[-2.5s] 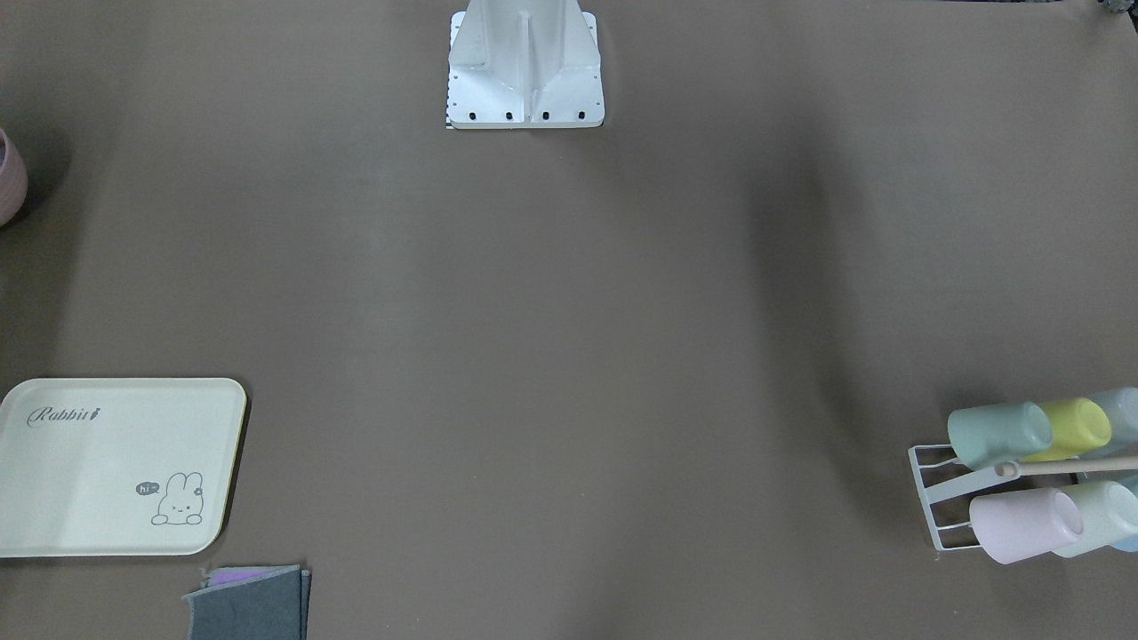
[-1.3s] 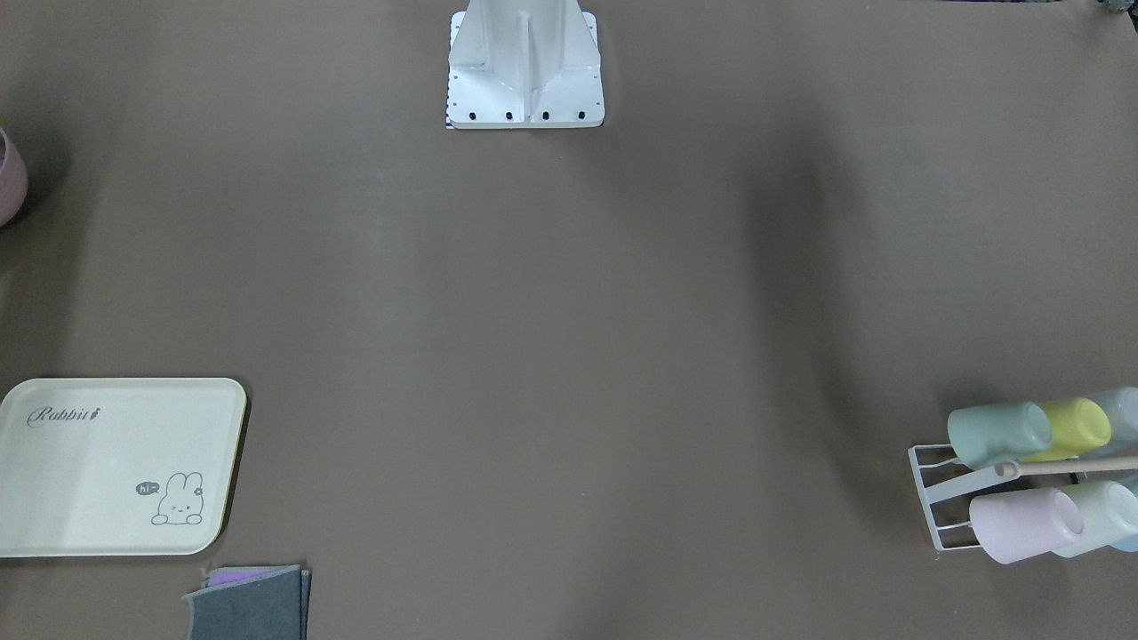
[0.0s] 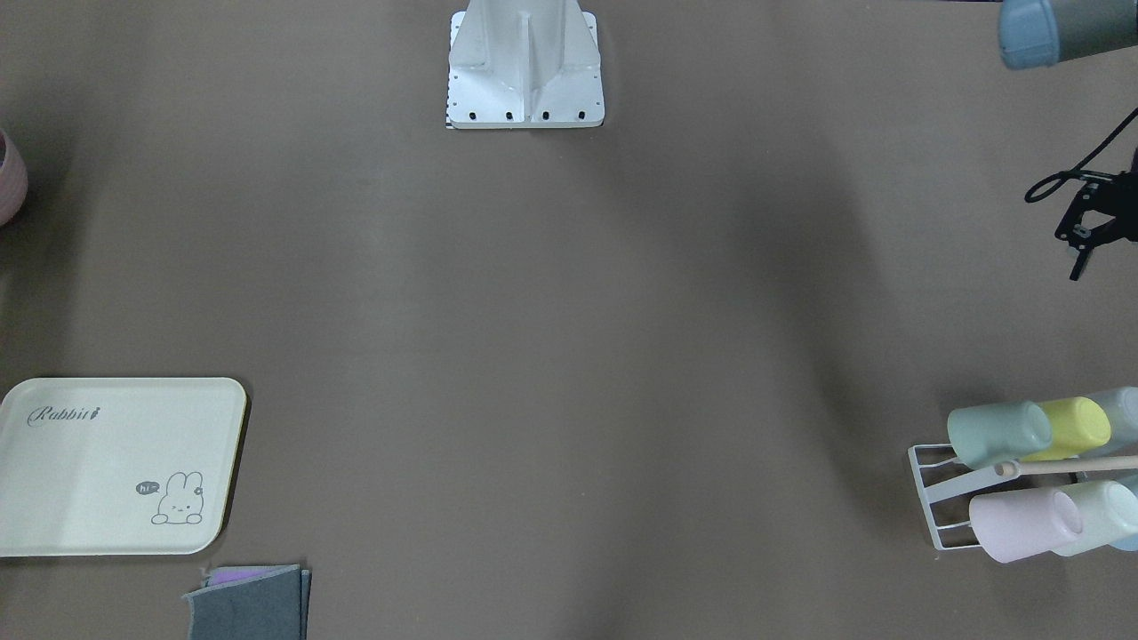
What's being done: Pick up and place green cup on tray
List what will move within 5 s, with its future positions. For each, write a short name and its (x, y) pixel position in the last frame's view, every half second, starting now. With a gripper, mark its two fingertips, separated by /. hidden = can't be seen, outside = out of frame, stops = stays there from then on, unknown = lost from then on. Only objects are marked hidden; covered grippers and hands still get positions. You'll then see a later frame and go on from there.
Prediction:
robot's left gripper: outside/(1080, 278) (1074, 352)/(1020, 315) (930, 344)/(939, 314) (934, 346)/(950, 317) (932, 359)/(949, 333) (914, 362)/(940, 342) (912, 371)/(939, 354) (935, 385)/(960, 369) (946, 402)/(972, 385) (950, 415)/(976, 396) (953, 430)/(979, 408)
robot's right gripper: outside outside outside outside outside (16, 420)/outside (23, 419)/outside (22, 420)/outside (14, 423)/outside stops

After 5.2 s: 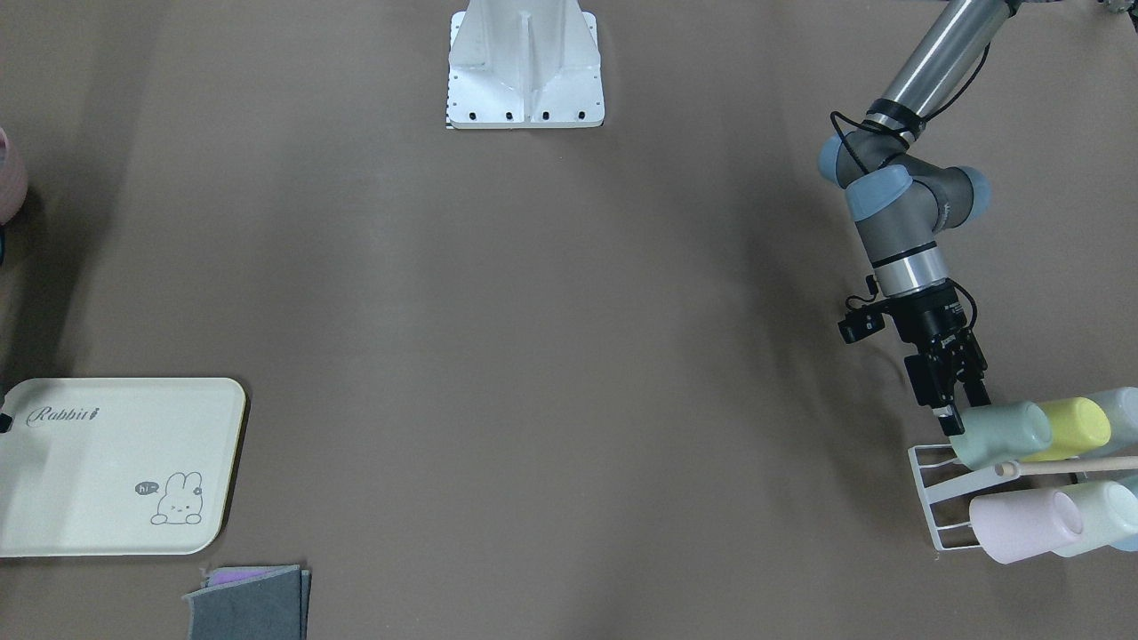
green cup: (999, 434) (999, 434) (999, 434) (1000, 436) (1001, 436) (1003, 437) (1005, 437) (1011, 435) (1025, 434) (1048, 436) (1071, 437)
white rabbit tray: (110, 466) (112, 463) (105, 451) (106, 428) (205, 426) (303, 423) (399, 415) (480, 370) (522, 348) stops
robot's left gripper: (956, 433)/(981, 411) (960, 440)/(985, 417) (957, 445)/(982, 423) (957, 450)/(982, 427) (961, 452)/(984, 430) (965, 453)/(986, 432) (964, 454)/(987, 434) (966, 454)/(990, 435) (981, 454)/(1007, 437) (1004, 455)/(1032, 438) (1023, 452)/(1052, 436)
robot's right gripper: (6, 419)/outside outside outside outside (20, 369)/(17, 370) (154, 361)/(151, 362) (303, 359)/(300, 360) (403, 323)/(400, 324) stops

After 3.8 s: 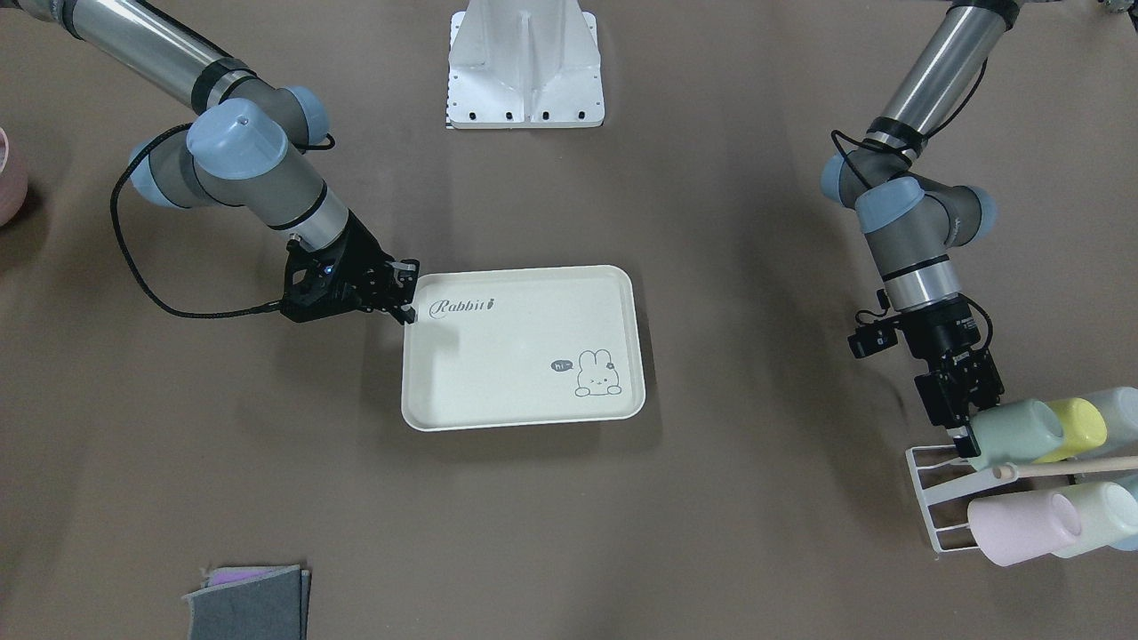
green cup: (1014, 434) (1037, 435) (1060, 437) (1055, 428) (1019, 409) (983, 390) (904, 372) (767, 357) (630, 343) (544, 328) (520, 325)
robot's left gripper: (971, 454)/(997, 436) (991, 453)/(1018, 436) (1018, 455)/(1046, 439) (1027, 446)/(1057, 431) (1035, 411)/(1065, 402) (986, 387)/(1001, 386) (893, 369)/(872, 363) (743, 359)/(711, 340) (616, 354)/(585, 327) (549, 342)/(514, 311) (524, 331)/(487, 299)
robot's right gripper: (413, 315)/(410, 316) (411, 319)/(408, 320) (410, 323)/(407, 323) (410, 324)/(407, 324) (409, 324)/(406, 324) (410, 324)/(407, 325) (414, 323)/(409, 324) (432, 316)/(382, 328) (393, 319)/(335, 331) (342, 325)/(280, 333) (199, 313)/(119, 325)

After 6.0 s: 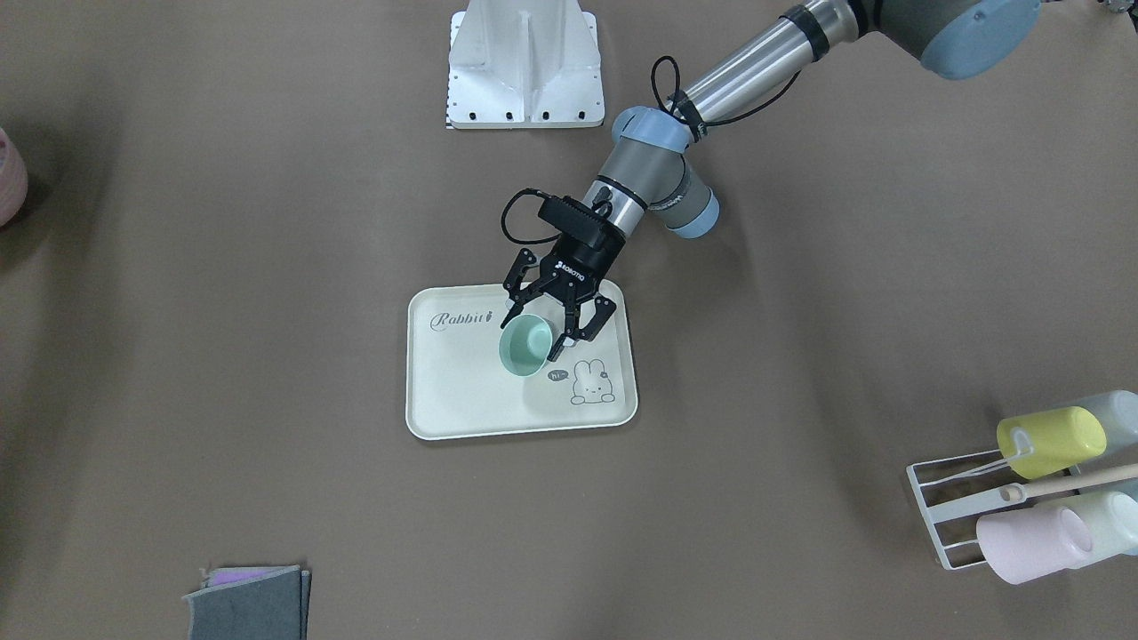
robot's left gripper: (548, 357)/(507, 329) (548, 355)/(505, 326) (547, 353)/(503, 323) (547, 352)/(502, 321) (552, 352)/(502, 318) (547, 339)/(491, 300) (644, 352)/(574, 312) (934, 403)/(843, 366) outside outside outside

